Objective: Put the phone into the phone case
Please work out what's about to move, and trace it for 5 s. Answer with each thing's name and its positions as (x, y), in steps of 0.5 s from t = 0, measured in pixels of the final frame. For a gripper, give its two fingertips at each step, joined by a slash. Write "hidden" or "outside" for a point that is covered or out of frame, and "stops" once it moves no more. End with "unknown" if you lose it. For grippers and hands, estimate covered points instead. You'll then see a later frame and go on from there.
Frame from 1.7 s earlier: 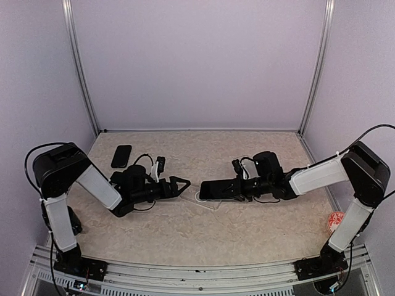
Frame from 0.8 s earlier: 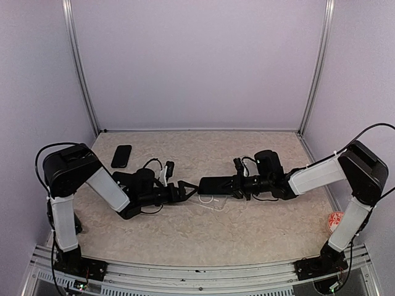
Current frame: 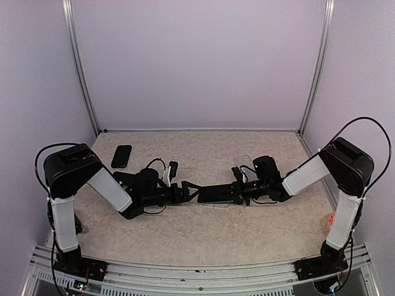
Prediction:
black smartphone: (219, 193) (216, 194) (215, 195) (214, 195) (214, 195) (214, 195) (213, 195) stops
robot's left gripper: (188, 192)/(201, 189) (191, 192)/(204, 189) (184, 193)/(198, 190) (190, 195)/(203, 193) (196, 197)/(208, 195) (187, 193)/(201, 191) (190, 197)/(205, 195) (190, 196)/(205, 194) (190, 194)/(204, 192) (188, 195)/(202, 192) (192, 194)/(203, 191)

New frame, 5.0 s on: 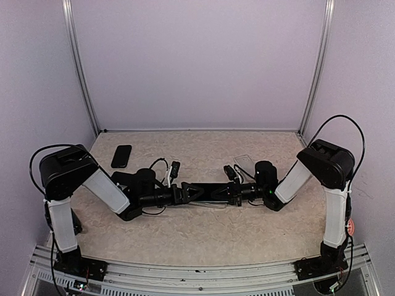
black smartphone: (211, 192) (209, 194) (207, 196) (207, 196) (206, 194) (206, 193) (205, 193) (204, 194) (204, 195) stops
robot's left gripper: (193, 194)/(203, 191) (197, 197)/(204, 194) (198, 199)/(202, 197) (200, 199)/(202, 198) (201, 196)/(202, 195) (201, 195)/(202, 194) (198, 194)/(199, 194) (196, 195)/(196, 194) (196, 195)/(196, 195) (196, 196)/(196, 196) (196, 198)/(196, 198)
robot's right gripper: (212, 196)/(212, 196) (209, 198)/(209, 198) (210, 200)/(210, 201) (210, 200)/(211, 201) (211, 195)/(213, 197) (213, 193)/(216, 195) (222, 190)/(225, 192) (227, 186)/(230, 187) (229, 193)/(230, 193) (231, 195)/(230, 194) (228, 195)/(227, 195)

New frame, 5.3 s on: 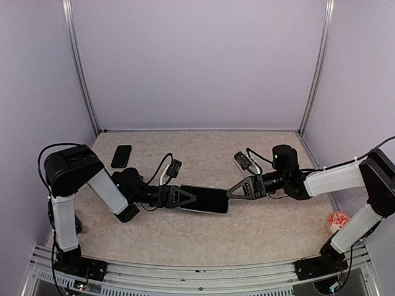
black smartphone: (204, 199) (203, 199) (204, 199) (204, 198) (203, 193) (202, 188) (200, 186) (200, 186) (200, 185) (200, 185) (201, 188)
clear phone case: (204, 199) (203, 199) (204, 199) (204, 198) (203, 194) (202, 188) (200, 186) (200, 186) (200, 185) (200, 185) (201, 188)
robot's left gripper: (197, 198)/(196, 199) (197, 197)/(196, 198) (197, 197)/(197, 197) (198, 196)/(197, 197) (197, 194)/(196, 194) (194, 186)/(194, 187) stops
robot's right gripper: (227, 195)/(226, 195) (225, 193)/(225, 193) (226, 192)/(226, 192) (226, 192)/(227, 191) (227, 188)/(229, 187) (229, 186)/(230, 184) (227, 194)/(227, 191) (223, 194)/(224, 191) (221, 196)/(222, 194) (221, 195)/(221, 194) (223, 196)/(227, 190)

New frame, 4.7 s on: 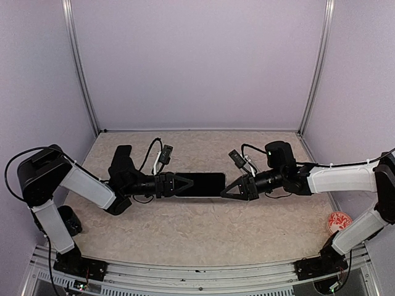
black smartphone: (200, 185) (203, 191) (202, 197) (200, 202) (200, 208) (203, 213) (204, 219) (206, 211) (212, 192) (217, 182) (216, 180)
clear phone case: (200, 185) (203, 191) (202, 197) (200, 202) (200, 208) (203, 213) (204, 219) (206, 211) (212, 192) (217, 181) (216, 180)
robot's left gripper: (193, 183)/(193, 183) (196, 188)/(196, 188) (197, 191)/(198, 191) (197, 195)/(198, 195) (196, 205)/(196, 205) (199, 212)/(199, 213) (199, 214)/(200, 215) (196, 193)/(198, 199) (191, 179)/(203, 180) (198, 180)/(212, 174) (204, 179)/(220, 172)
robot's right gripper: (221, 195)/(222, 194) (225, 194)/(233, 182) (219, 204)/(227, 181) (215, 213)/(223, 187) (211, 219)/(215, 198) (212, 217)/(214, 206) (213, 220)/(213, 219) (215, 215)/(215, 213) (221, 192)/(222, 191) (224, 184)/(226, 183) (222, 185)/(223, 184)

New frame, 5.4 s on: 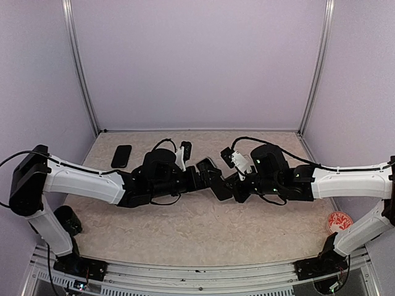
black smartphone: (215, 179) (213, 180) (212, 179) (212, 179) (212, 181) (206, 180) (187, 171) (168, 162) (152, 154) (145, 150) (143, 152)
clear phone case: (215, 179) (213, 180) (212, 179) (212, 179) (212, 181) (206, 181) (187, 172) (168, 163) (152, 155) (145, 151) (143, 153)
robot's left gripper: (202, 178)/(220, 173) (200, 176)/(219, 171) (201, 175)/(216, 170) (201, 175)/(218, 170) (201, 177)/(218, 172) (193, 175)/(209, 171) (172, 161)/(189, 159) (154, 137)/(171, 138) (142, 145)/(159, 147) (134, 143)/(150, 144) (134, 145)/(150, 146)
robot's right gripper: (221, 184)/(222, 183) (219, 185)/(220, 184) (218, 185)/(219, 184) (218, 185)/(220, 184) (218, 187)/(219, 186) (208, 191)/(221, 179) (206, 190)/(225, 174) (210, 194)/(229, 177) (213, 196)/(232, 179) (211, 200)/(229, 183) (208, 201)/(226, 185)

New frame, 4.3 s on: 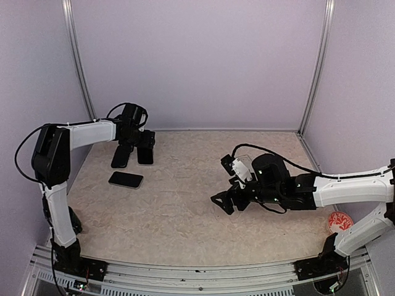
robot's left gripper: (136, 141)/(153, 143) (133, 145)/(149, 146) (134, 145)/(150, 146) (134, 147)/(150, 147) (135, 149)/(150, 150) (135, 150)/(150, 151) (135, 152)/(151, 152) (133, 152)/(151, 153) (128, 144)/(148, 143) (117, 160)/(138, 154) (107, 169)/(127, 160)

